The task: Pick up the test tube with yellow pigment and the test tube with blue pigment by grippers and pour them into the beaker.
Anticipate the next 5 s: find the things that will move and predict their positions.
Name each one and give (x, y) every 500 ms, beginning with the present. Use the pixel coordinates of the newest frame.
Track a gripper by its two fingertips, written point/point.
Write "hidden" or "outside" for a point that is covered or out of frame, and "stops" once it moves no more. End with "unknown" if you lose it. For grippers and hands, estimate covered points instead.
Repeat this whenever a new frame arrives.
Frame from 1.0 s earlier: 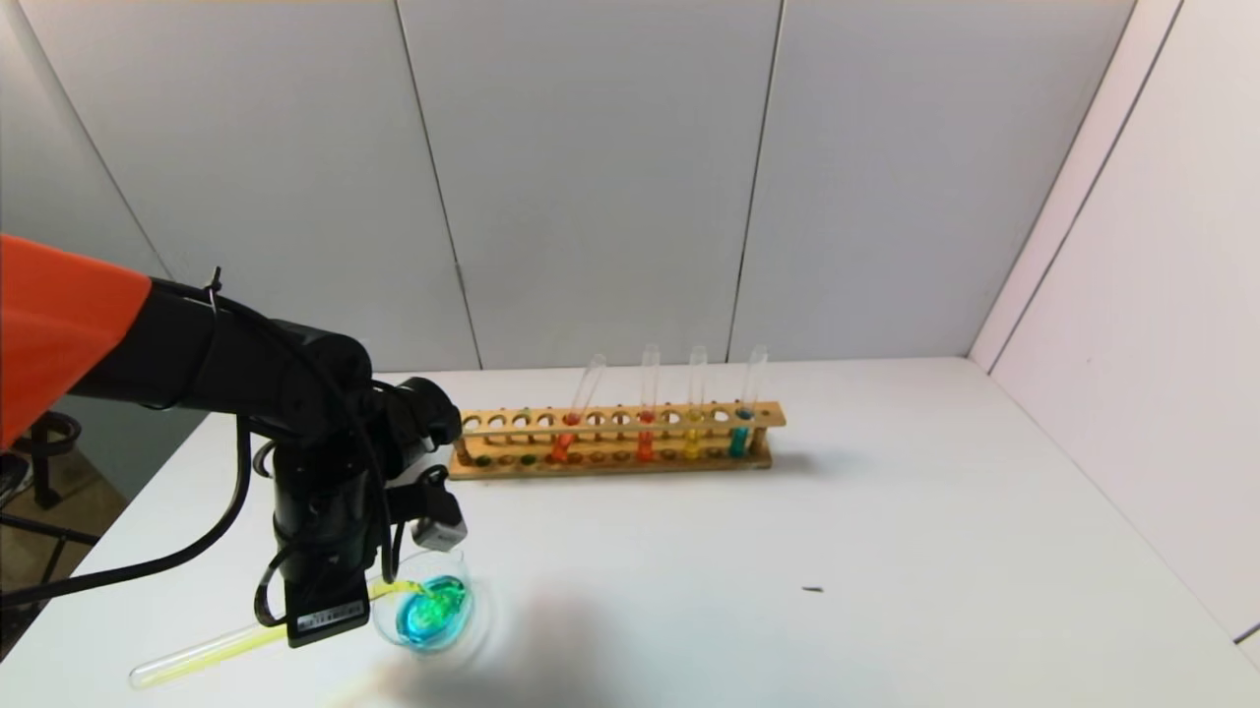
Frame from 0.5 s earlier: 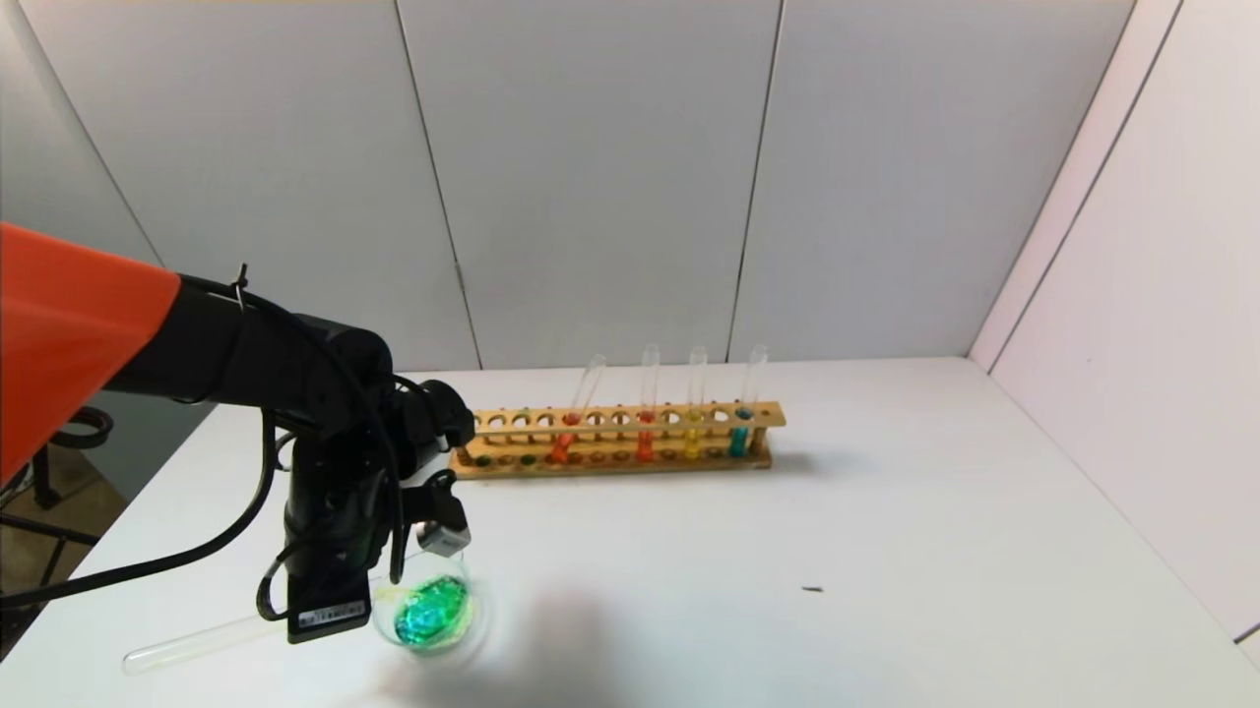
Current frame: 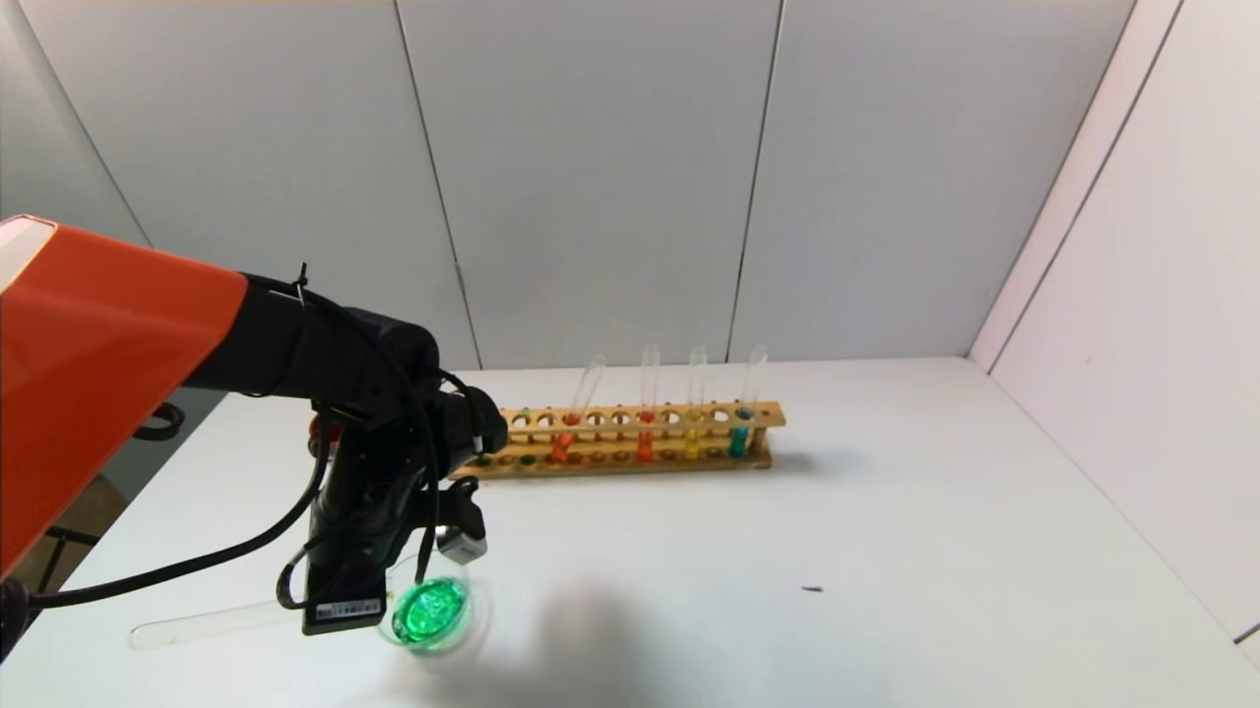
glass test tube with yellow pigment: (270, 614) (275, 603) (288, 598) (295, 587) (288, 545) (284, 490) (297, 402) (310, 350) (325, 330) (343, 343) (344, 377)
robot's left gripper: (337, 586)/(336, 603) (340, 578)/(339, 595) (351, 579)/(350, 596) (360, 564)/(360, 580) (368, 508)/(376, 522) (331, 424)/(342, 434) (316, 338)/(330, 346) (322, 290)/(336, 295) (335, 286)/(348, 289) (348, 312)/(361, 314) (346, 342)/(358, 344)

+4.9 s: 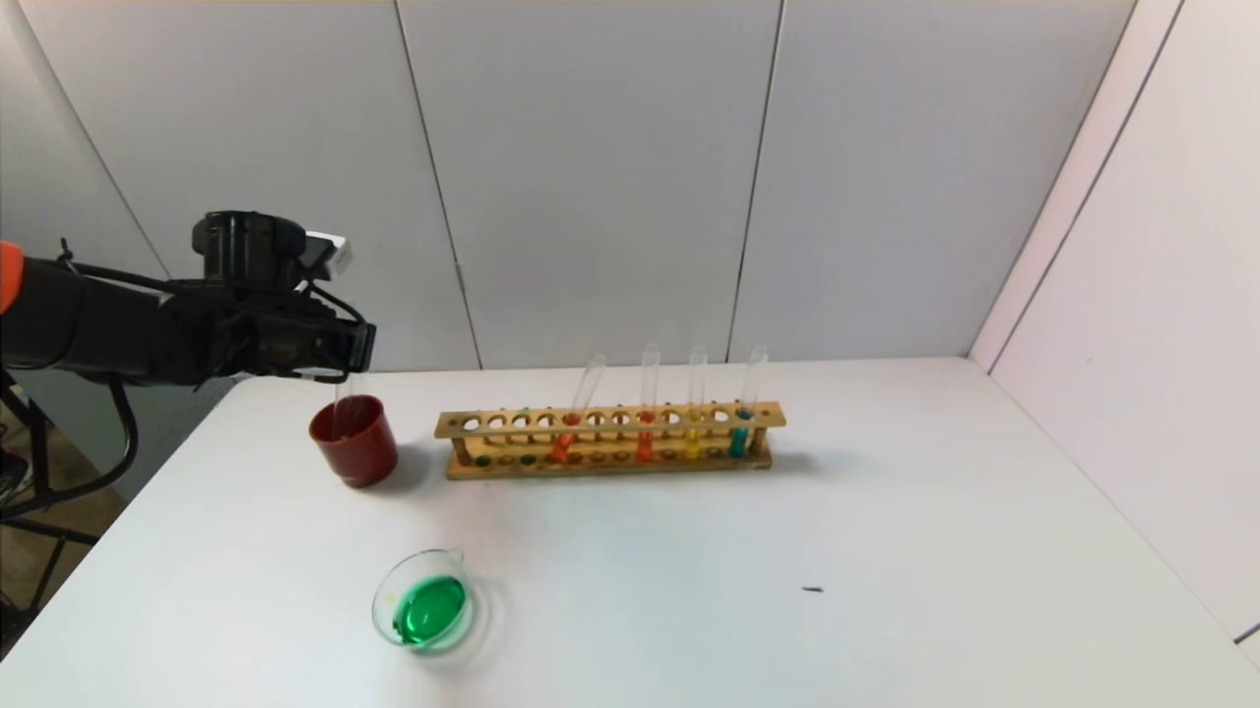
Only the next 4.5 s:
glass test tube with yellow pigment: (344, 370) (344, 396) (366, 411) stops
robot's left gripper: (346, 335)/(358, 337) (340, 348)/(357, 350) (302, 328)/(372, 339) (263, 305)/(357, 318) (116, 318)/(241, 327) outside/(107, 447) outside/(34, 660) outside outside outside

